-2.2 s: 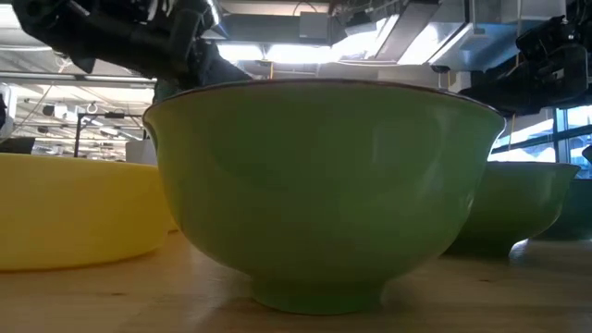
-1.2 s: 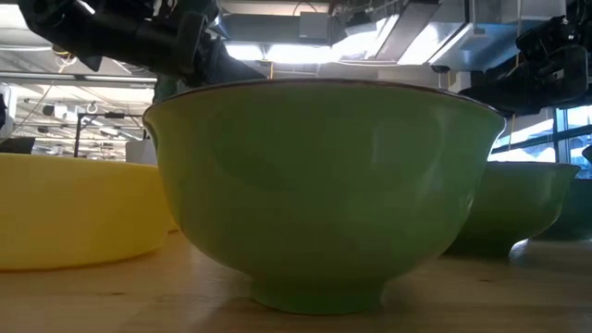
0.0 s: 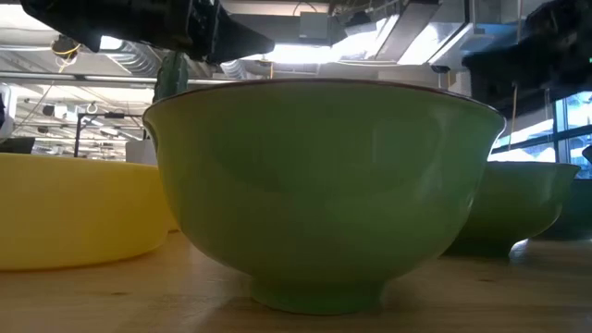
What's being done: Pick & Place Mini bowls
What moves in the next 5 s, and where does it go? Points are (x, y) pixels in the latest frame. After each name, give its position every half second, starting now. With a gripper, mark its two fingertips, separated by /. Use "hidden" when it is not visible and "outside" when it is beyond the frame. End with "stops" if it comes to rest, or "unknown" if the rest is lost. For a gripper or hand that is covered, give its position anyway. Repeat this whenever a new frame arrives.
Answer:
robot's left gripper: (275, 47)/(275, 47) (276, 42)/(276, 42) (274, 50)/(275, 50) (275, 50)/(275, 49) (276, 43)/(276, 43) (301, 45)/(301, 45) (292, 112)/(292, 112) (294, 149)/(295, 149) (294, 150)/(298, 152) (287, 134)/(289, 135) (277, 74)/(276, 68)
robot's right gripper: (463, 62)/(461, 63) (458, 30)/(457, 32) (441, 59)/(440, 60) (430, 52)/(429, 54) stops

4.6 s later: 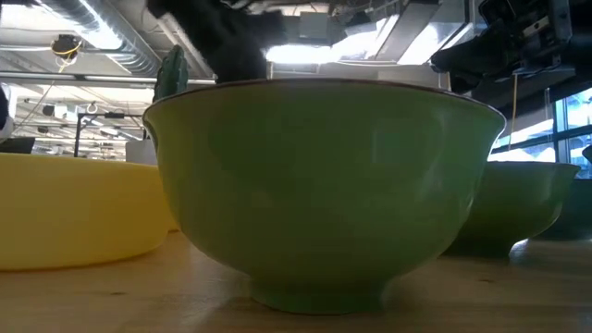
robot's left gripper: (279, 123)/(280, 123) (274, 76)/(272, 71) (272, 72)/(271, 67) (272, 70)/(272, 65) (272, 70)/(272, 65) (272, 71)/(272, 65) (273, 68)/(273, 62) (274, 65)/(274, 60) (274, 65)/(274, 59) (274, 65)/(274, 58) (273, 61)/(272, 55)

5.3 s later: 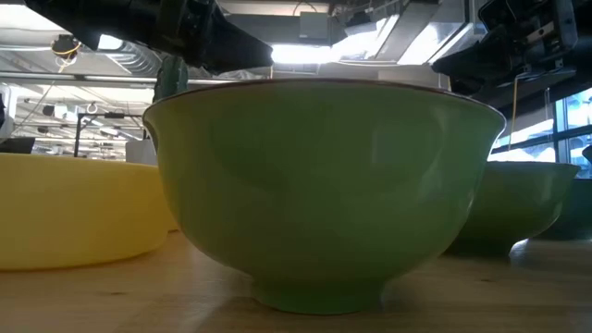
robot's left gripper: (273, 61)/(272, 55) (274, 57)/(274, 50) (274, 58)/(274, 49) (274, 58)/(274, 49) (274, 58)/(274, 49) (278, 49)/(277, 40) (280, 22)/(273, 6) outside (335, 21)/(339, 0) (316, 67)/(323, 52) (310, 83)/(309, 75)
robot's right gripper: (435, 63)/(433, 64) (433, 53)/(432, 54) (433, 51)/(432, 52) (433, 50)/(432, 51) (435, 48)/(434, 49) (439, 22)/(437, 24) (443, 7)/(441, 9) outside (448, 12)/(442, 17) (452, 38)/(443, 44) (447, 28)/(438, 33)

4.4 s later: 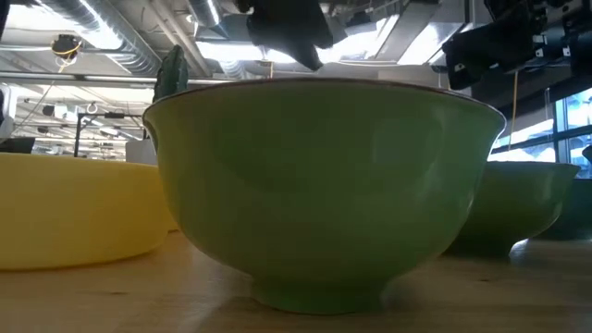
robot's left gripper: (317, 67)/(325, 49) (308, 79)/(309, 70) (276, 105)/(271, 103) (292, 108)/(289, 107) (284, 136)/(279, 131) (280, 179)/(273, 179) (280, 187)/(273, 187) (272, 205)/(266, 208) (267, 189)/(266, 189) (301, 93)/(301, 93) (283, 110)/(284, 110)
robot's right gripper: (452, 38)/(443, 44) (451, 38)/(442, 43) (448, 37)/(439, 44) (446, 53)/(438, 59) (451, 66)/(442, 71) (445, 59)/(437, 63) stops

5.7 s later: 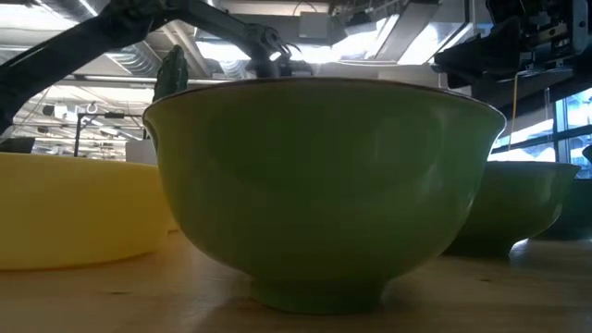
robot's left gripper: (283, 158)/(283, 158) (277, 161)/(277, 161) (272, 166)/(272, 166) (272, 167)/(273, 167) (271, 171)/(271, 171) (269, 173)/(274, 173) (262, 172)/(270, 173) (269, 155)/(275, 157) (244, 47)/(245, 43) outside (219, 43)/(219, 43)
robot's right gripper: (443, 51)/(435, 55) (443, 48)/(435, 52) (443, 42)/(435, 47) (443, 42)/(435, 47) (446, 40)/(437, 46) (449, 39)/(440, 45) (449, 39)/(440, 44) (450, 41)/(441, 47) (450, 41)/(441, 47) (449, 47)/(440, 54) (442, 48)/(433, 53)

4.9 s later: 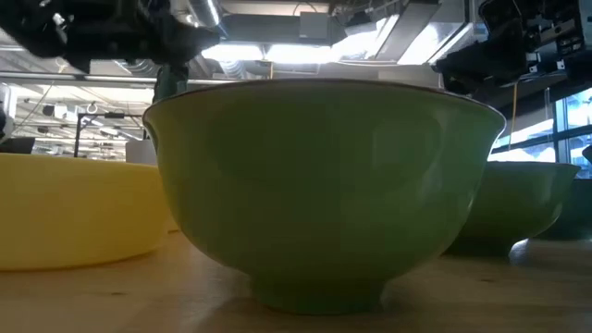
blue mini bowl: (566, 208) (566, 208) (566, 208) (566, 208) (566, 208) (566, 208) (566, 208) (566, 208) (558, 206) (496, 157) (438, 102)
robot's left gripper: (220, 39)/(220, 38) (213, 54)/(213, 54) (212, 65)/(212, 64) (213, 65)/(213, 65) (213, 69)/(213, 68) (213, 68)/(213, 68) (213, 65)/(213, 65) (213, 63)/(213, 63) stops
robot's right gripper: (445, 55)/(436, 60) (436, 26)/(429, 30) (418, 29)/(414, 34) (448, 79)/(443, 86) (493, 127)/(482, 137) (523, 177)/(508, 184) (514, 180)/(502, 188) (524, 202)/(516, 206) (526, 211)/(525, 211) (482, 169)/(482, 169) (399, 58)/(399, 58)

